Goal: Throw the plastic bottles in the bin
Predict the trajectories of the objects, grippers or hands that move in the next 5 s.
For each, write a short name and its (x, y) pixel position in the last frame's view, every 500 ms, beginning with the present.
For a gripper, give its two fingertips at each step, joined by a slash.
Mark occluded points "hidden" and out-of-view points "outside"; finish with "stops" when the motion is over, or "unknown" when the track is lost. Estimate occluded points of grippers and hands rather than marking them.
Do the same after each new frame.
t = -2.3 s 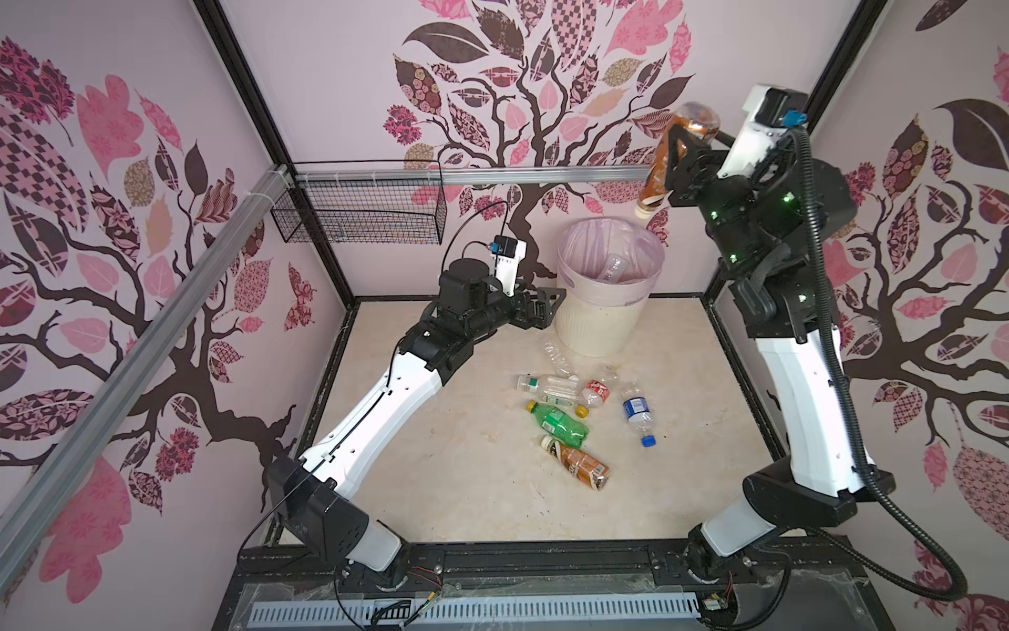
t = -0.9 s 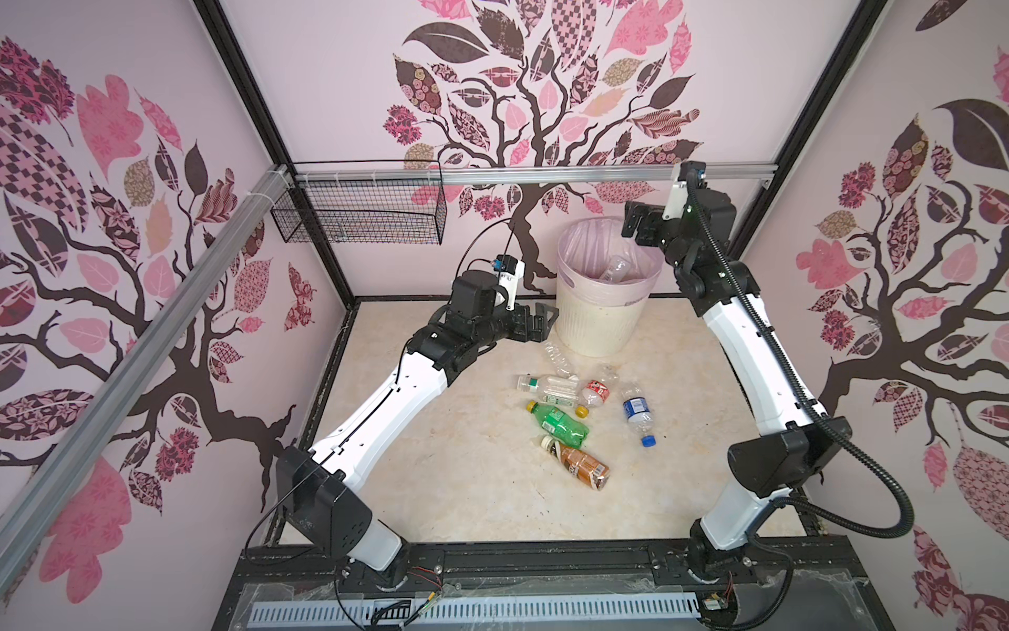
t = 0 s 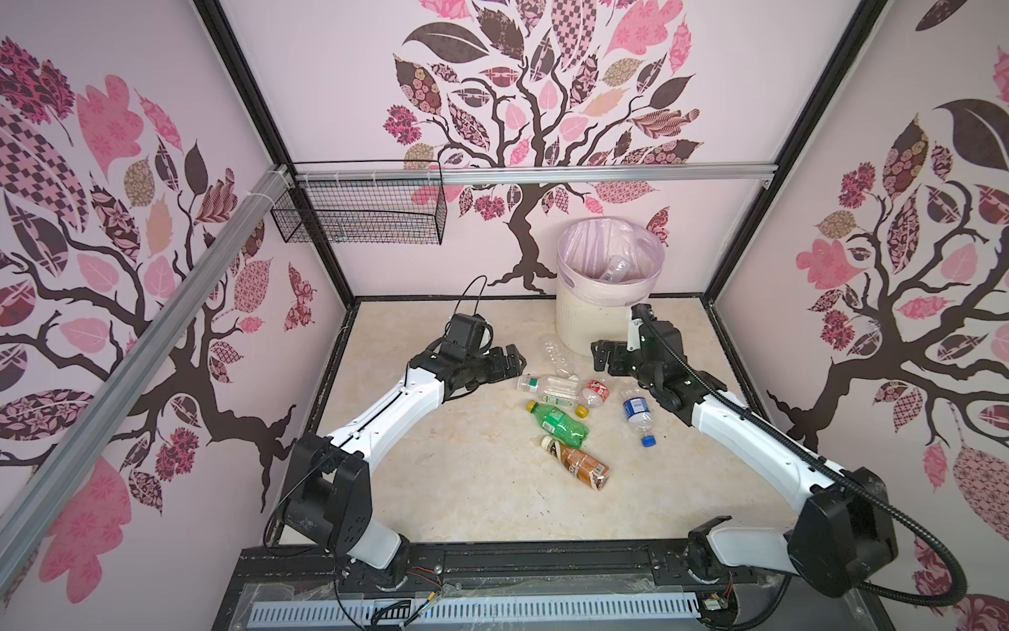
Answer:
green soda bottle: (558, 423) (558, 423) (558, 423) (558, 423) (558, 423) (557, 423) (555, 421) (550, 418) (539, 414) (520, 410) (516, 413)
robot's left gripper: (491, 373)/(525, 363) (488, 393)/(520, 379) (483, 391)/(514, 375) (481, 391)/(512, 375) (479, 392)/(509, 375) (478, 392)/(508, 375) (476, 391)/(505, 374) (474, 391)/(504, 374) (464, 394)/(492, 373) (451, 401)/(475, 376) (449, 404)/(473, 378)
robot's right gripper: (591, 346)/(628, 347) (576, 381)/(611, 380) (557, 410)/(591, 401) (551, 429)/(583, 416) (551, 432)/(580, 419) (549, 432)/(575, 419) (545, 427)/(568, 414) (542, 422)/(562, 410) (532, 418)/(551, 406) (506, 411)/(525, 398) (499, 410)/(524, 393)

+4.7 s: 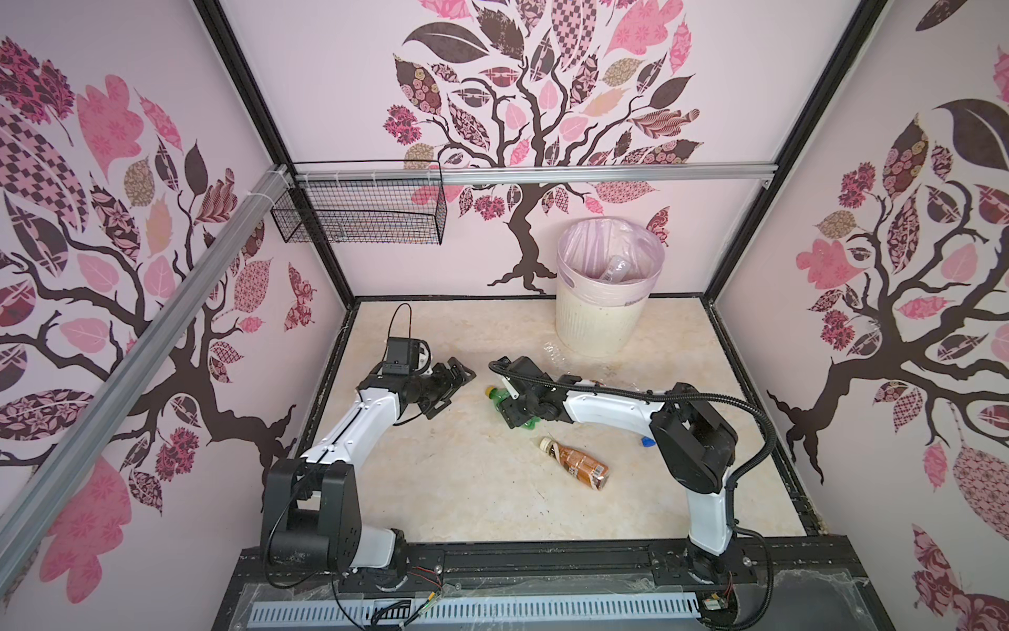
green soda bottle: (514, 410) (517, 414) (515, 412) (514, 412) (514, 414) (515, 415) (515, 415) (515, 414) (514, 412) (503, 377) (497, 364)
robot's left gripper: (450, 401)/(474, 376) (449, 405)/(473, 379) (453, 416)/(476, 389) (470, 419)/(492, 393) (475, 418)/(493, 392) (484, 411)/(500, 387) (487, 408)/(502, 390) (490, 403)/(500, 390) (490, 396)/(497, 387) (475, 351)/(485, 345) (473, 332)/(484, 328)
robot's right gripper: (502, 411)/(524, 396) (499, 411)/(525, 392) (513, 427)/(543, 405) (520, 412)/(552, 391) (527, 407)/(560, 386) (528, 408)/(561, 386) (530, 410)/(563, 389) (530, 410)/(563, 388) (529, 410)/(562, 389) (514, 398)/(547, 375) (495, 371)/(526, 347)

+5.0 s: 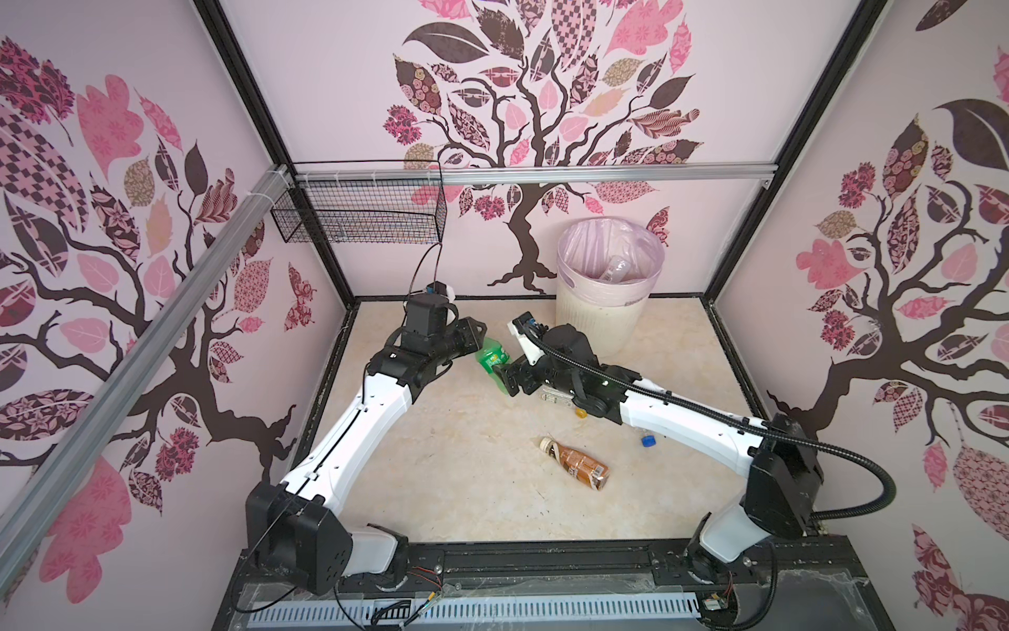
green soda bottle: (497, 363) (494, 353) (495, 353) (551, 278) (607, 202) (664, 126) (634, 260) hidden hidden hidden hidden
robot's left gripper: (473, 331)/(484, 327) (471, 326)/(483, 322) (468, 327)/(485, 321) (440, 333)/(472, 316) (471, 315)/(507, 307) (512, 290)/(553, 299) (510, 290)/(552, 298) (513, 298)/(553, 304) (513, 315)/(552, 318) (509, 352)/(546, 350) (479, 380)/(511, 367)
robot's right gripper: (493, 369)/(524, 346) (483, 365)/(504, 348) (485, 364)/(502, 350) (497, 358)/(514, 347) (543, 280)/(562, 273) (634, 148)/(667, 141) (613, 212)/(655, 213) (624, 195)/(669, 198) (618, 246)/(660, 250) (590, 304)/(630, 303) (564, 382)/(601, 369)

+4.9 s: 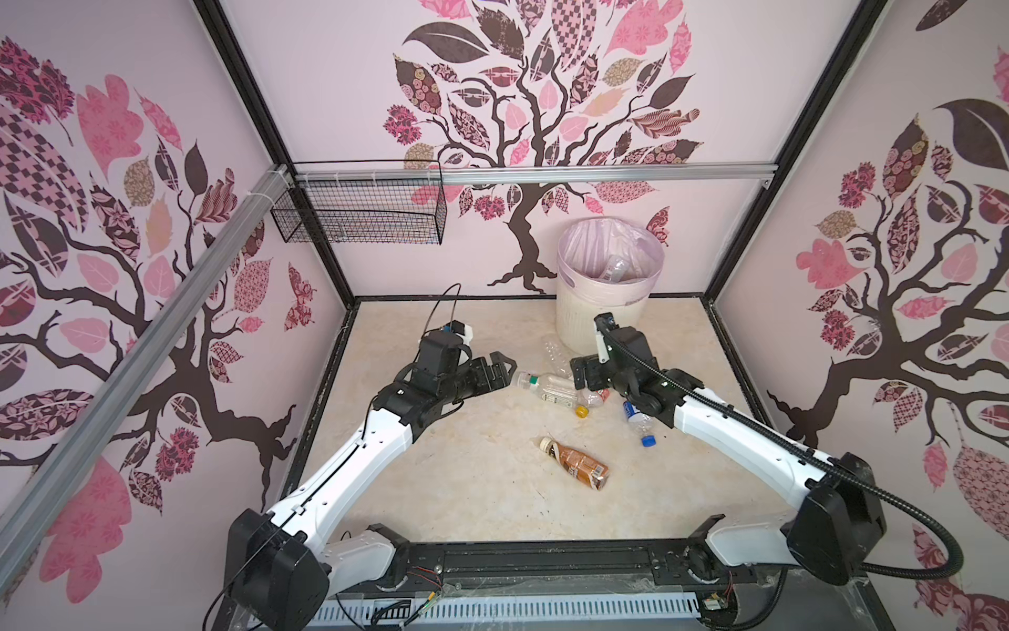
brown drink bottle: (577, 464) (577, 464) (577, 464) (577, 464) (567, 456) (535, 433) (510, 416) stops
robot's left gripper: (483, 377)/(516, 366) (480, 383)/(512, 370) (464, 391)/(492, 370) (465, 391)/(492, 371) (452, 390)/(477, 367) (434, 395)/(456, 368) (418, 404)/(436, 374) (422, 413)/(439, 381) (430, 420)/(449, 388) (458, 436)/(486, 408) (488, 427)/(518, 403)
robot's right gripper: (570, 364)/(609, 355) (562, 424)/(596, 406) (549, 449)/(574, 429) (548, 459)/(568, 442) (544, 449)/(556, 439) (501, 404)/(513, 396) (484, 401)/(502, 392) (475, 390)/(501, 378) (493, 365)/(528, 351) (537, 353)/(575, 342) (549, 363)/(588, 353)

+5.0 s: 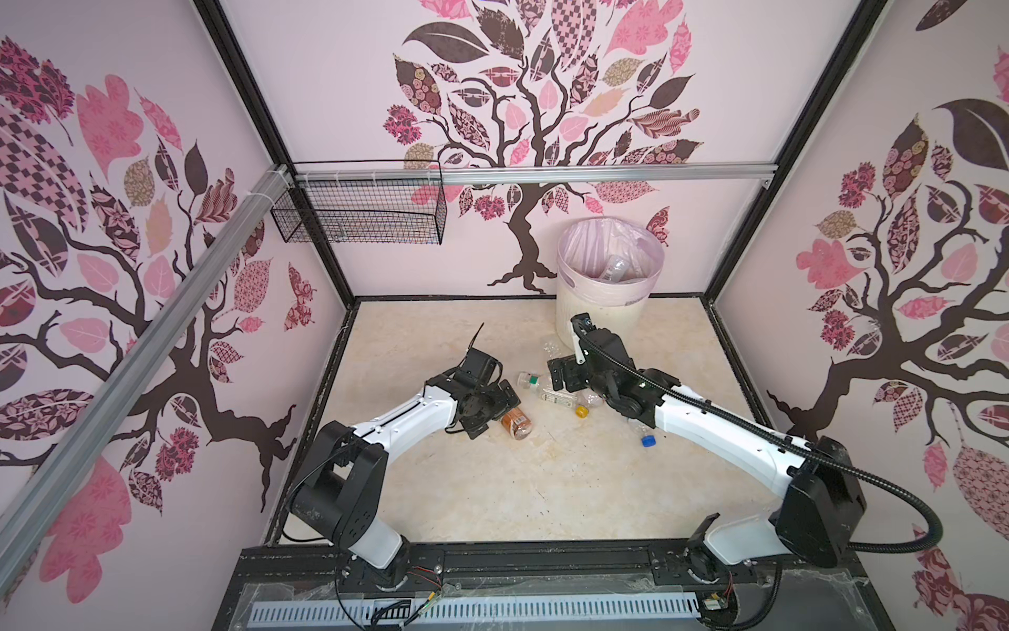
brown drink bottle: (508, 413) (507, 414) (510, 403) (521, 373) (525, 361) (525, 361) (525, 361) (528, 356) (543, 327) (562, 304) (584, 284)
robot's left gripper: (488, 427)/(518, 403) (500, 437)/(527, 421) (509, 430)/(529, 421) (522, 389)/(541, 388) (521, 387)/(539, 388) (522, 386)/(540, 387) (522, 387)/(540, 388) (520, 386)/(540, 387) (511, 384)/(540, 386) (511, 336)/(549, 342) (524, 300)/(562, 310)
robot's right gripper: (549, 363)/(588, 353) (560, 362)/(598, 354) (562, 366)/(600, 358) (558, 337)/(592, 337) (540, 322)/(563, 324) (522, 339)/(542, 339) (517, 334)/(531, 335) (517, 333)/(528, 334) (531, 312)/(542, 312) (586, 211)/(603, 210) (673, 126)/(699, 126)

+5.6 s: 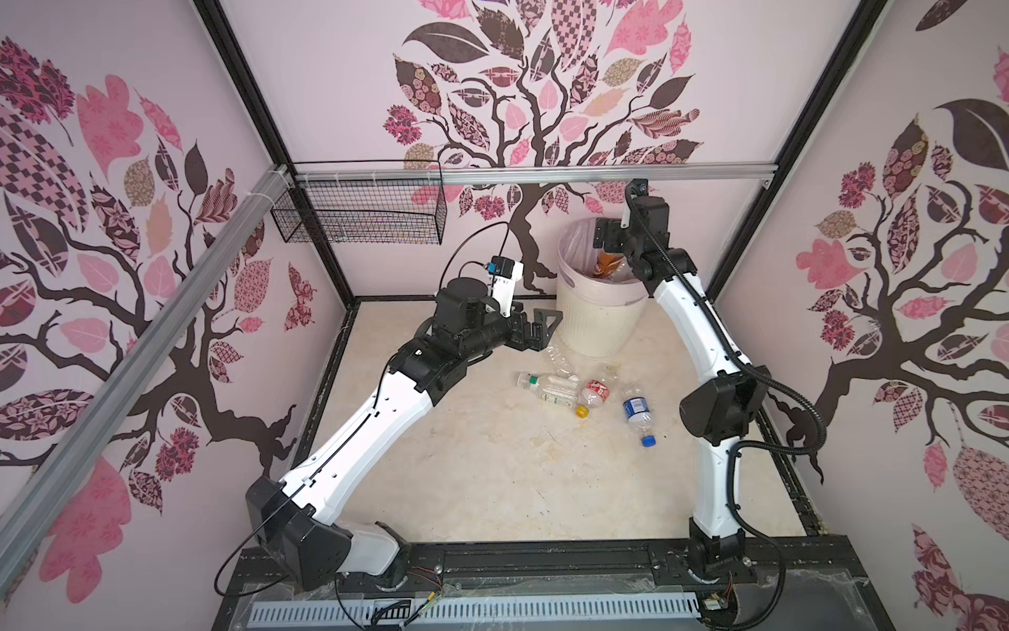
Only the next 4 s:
clear bottle with green cap: (549, 386) (549, 386) (549, 386) (549, 386) (549, 386) (549, 386) (540, 387) (525, 385) (523, 385)
robot's left gripper: (523, 306)/(561, 315) (517, 325)/(554, 330) (493, 349)/(530, 349) (478, 376)/(512, 367) (475, 392)/(507, 378) (465, 397)/(495, 379) (465, 398)/(494, 379) (450, 397)/(476, 375) (446, 400)/(473, 378)
robot's right gripper: (598, 221)/(639, 222) (622, 179)/(669, 184) (604, 249)/(647, 251) (581, 341)/(620, 340) (574, 371)/(609, 370) (553, 384)/(585, 380) (541, 390)/(573, 384) (515, 404)/(547, 395) (517, 397)/(550, 388)

